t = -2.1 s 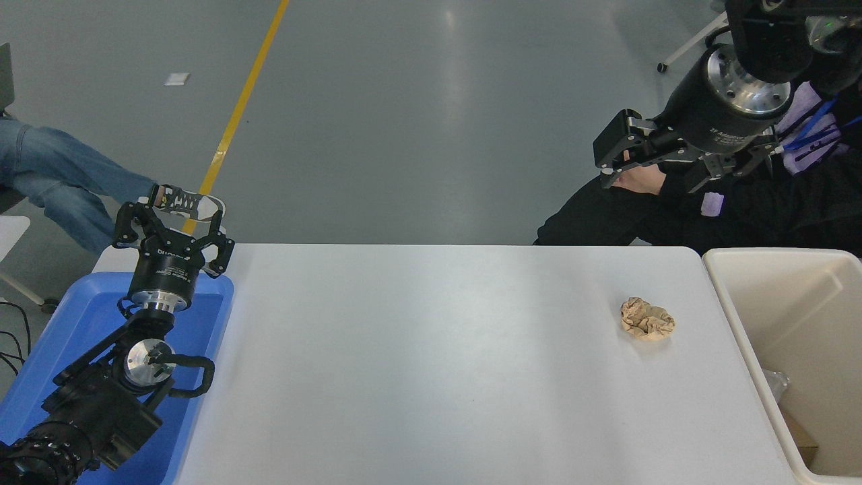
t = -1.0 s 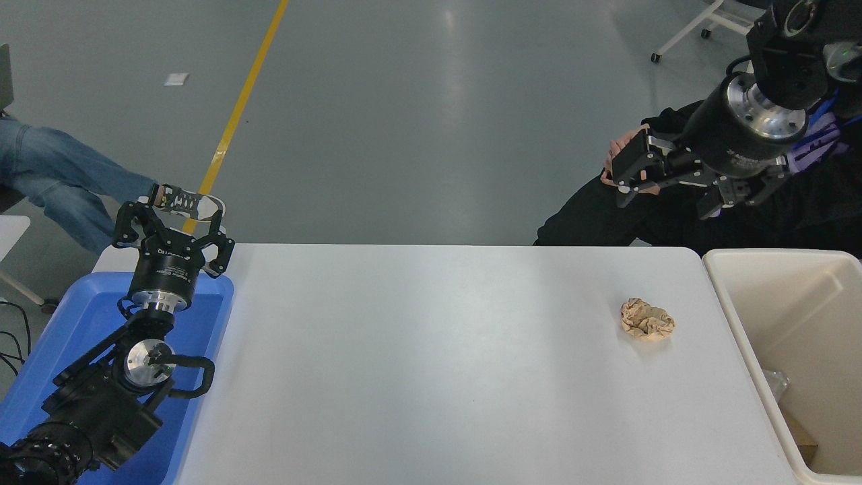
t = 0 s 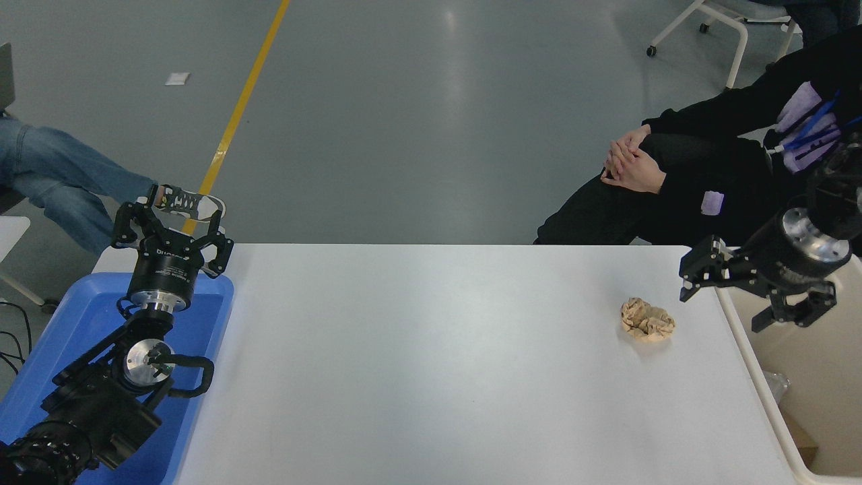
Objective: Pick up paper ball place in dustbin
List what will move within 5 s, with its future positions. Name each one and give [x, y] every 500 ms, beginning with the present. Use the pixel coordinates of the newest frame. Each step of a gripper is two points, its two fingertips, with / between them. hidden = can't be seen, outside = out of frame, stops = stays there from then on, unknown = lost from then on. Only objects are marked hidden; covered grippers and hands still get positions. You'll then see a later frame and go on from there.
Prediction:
crumpled brown paper ball: [648, 319] [648, 319] [648, 319] [648, 319] [648, 319] [651, 325] [652, 328] [664, 331] [674, 343] [670, 324] [686, 253]
robot's right gripper: [687, 299]/[753, 325] [660, 291]/[715, 315] [622, 291]/[670, 313] [615, 291]/[662, 311] [622, 304]/[651, 315] [641, 325]/[641, 325] [647, 327]/[647, 327] [661, 324]/[661, 324] [677, 335]/[677, 335] [662, 329]/[662, 329] [683, 230]/[683, 230]

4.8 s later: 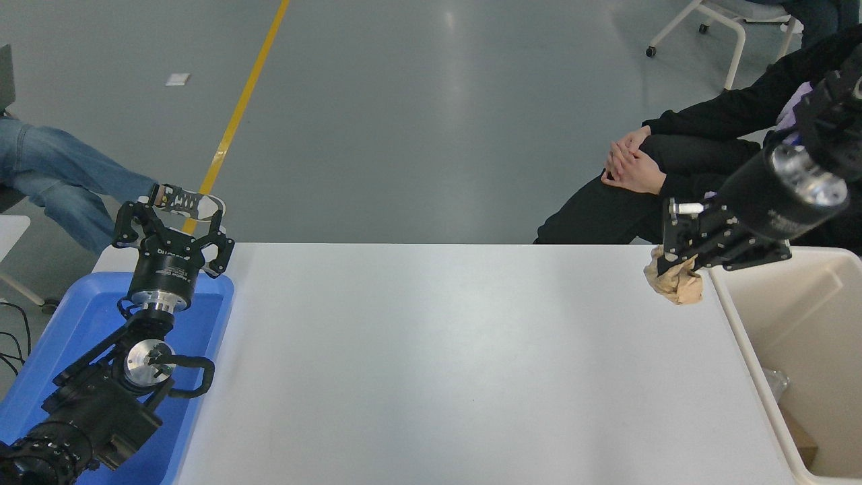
crumpled brown paper ball: [673, 276] [703, 222] [811, 235] hidden hidden [859, 348] [859, 353] hidden hidden hidden hidden
robot's right gripper: [670, 264]/[670, 264] [697, 213]/[697, 213] [822, 226]/[822, 226] outside outside outside [860, 334]/outside [854, 328]/outside [845, 330]/outside [841, 332]/outside [836, 324]/outside

